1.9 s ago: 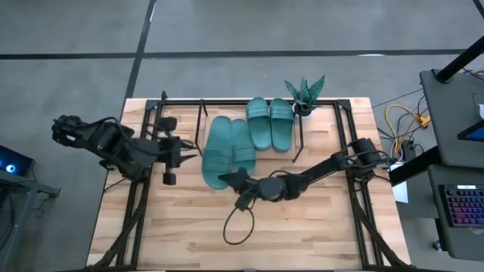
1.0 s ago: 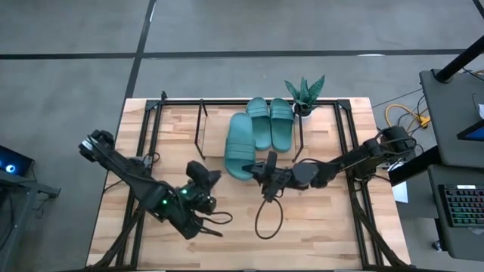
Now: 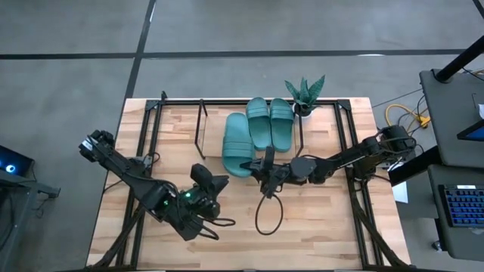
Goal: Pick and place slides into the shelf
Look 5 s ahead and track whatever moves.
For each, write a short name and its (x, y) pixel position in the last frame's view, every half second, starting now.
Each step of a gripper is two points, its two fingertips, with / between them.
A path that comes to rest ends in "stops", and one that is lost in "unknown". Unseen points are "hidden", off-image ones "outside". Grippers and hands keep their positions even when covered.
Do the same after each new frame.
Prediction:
teal slide sandal: (237, 145) (237, 145) (237, 145) (237, 145) (230, 140) (222, 134) (218, 136) (218, 140) stops
robot's left gripper: (227, 176)/(227, 179) (227, 169)/(229, 179) (231, 163)/(233, 173) (236, 165)/(236, 172) (235, 166)/(235, 167) (224, 153)/(224, 154) (218, 156)/(219, 157) (220, 163)/(220, 164) stops
robot's right gripper: (240, 167)/(241, 166) (240, 167)/(241, 166) (240, 167)/(241, 166) (240, 167)/(241, 166) (240, 167)/(240, 166) (247, 161)/(249, 154) (260, 160)/(265, 153) (270, 159)/(274, 151) stops

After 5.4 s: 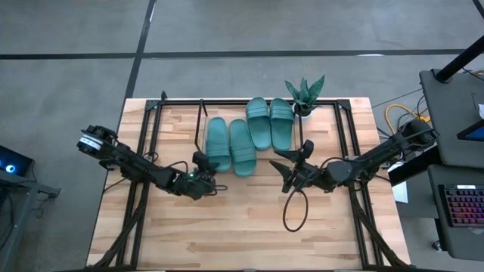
robot's left gripper: (221, 165)/(221, 169) (222, 164)/(223, 176) (217, 175)/(216, 191) (219, 163)/(220, 173) (210, 152)/(210, 152) (192, 140)/(192, 140) (181, 152)/(181, 152) (188, 159)/(188, 159) stops
robot's right gripper: (270, 161)/(274, 152) (270, 160)/(274, 152) (270, 160)/(274, 152) (270, 161)/(275, 153) (271, 161)/(275, 153) (271, 162)/(275, 153) (271, 162)/(275, 153) (271, 162)/(275, 153) (271, 162)/(275, 153) (271, 162)/(275, 153) (267, 170)/(268, 163)

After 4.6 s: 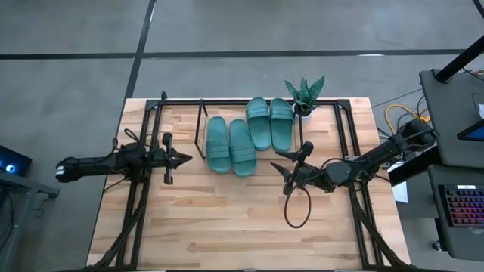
robot's right gripper: (271, 162)/(275, 153) (265, 176)/(266, 172) (270, 176)/(270, 176) (282, 150)/(282, 150) (305, 163)/(305, 163) (306, 155)/(306, 155) (305, 153)/(305, 153) (304, 160)/(304, 160) stops

